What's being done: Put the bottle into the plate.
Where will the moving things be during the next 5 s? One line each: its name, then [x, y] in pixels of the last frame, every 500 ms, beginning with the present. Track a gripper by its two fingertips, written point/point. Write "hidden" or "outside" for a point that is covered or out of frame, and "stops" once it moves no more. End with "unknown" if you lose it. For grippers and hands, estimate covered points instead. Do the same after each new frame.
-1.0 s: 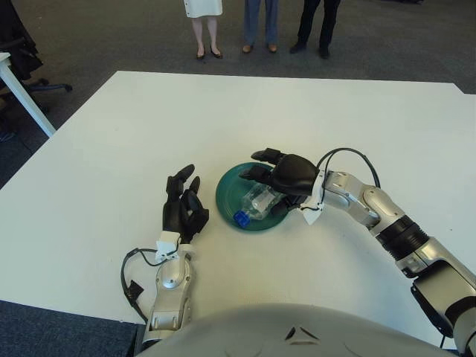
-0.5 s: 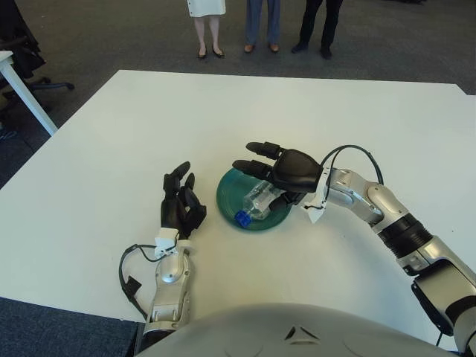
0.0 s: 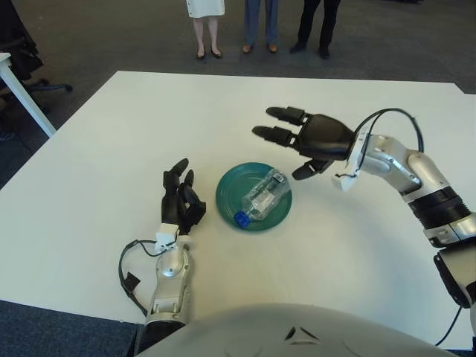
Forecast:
left black robot gripper: [184, 186]/[186, 160] [178, 186]/[182, 160] [173, 186]/[179, 160] [169, 186]/[176, 160] [168, 184]/[174, 159] [168, 184]/[175, 159] [167, 189]/[175, 160] [168, 189]/[177, 160] [171, 187]/[179, 160] [177, 183]/[184, 160] [180, 181]/[187, 159]
right black robot gripper: [294, 176]/[254, 130] [300, 160]/[272, 121] [305, 144]/[290, 112] [309, 131]/[303, 105] [307, 135]/[302, 109] [308, 147]/[305, 122] [322, 156]/[319, 131] [326, 162]/[324, 137] [325, 166]/[324, 142] [320, 166]/[321, 145] [317, 165]/[318, 147]

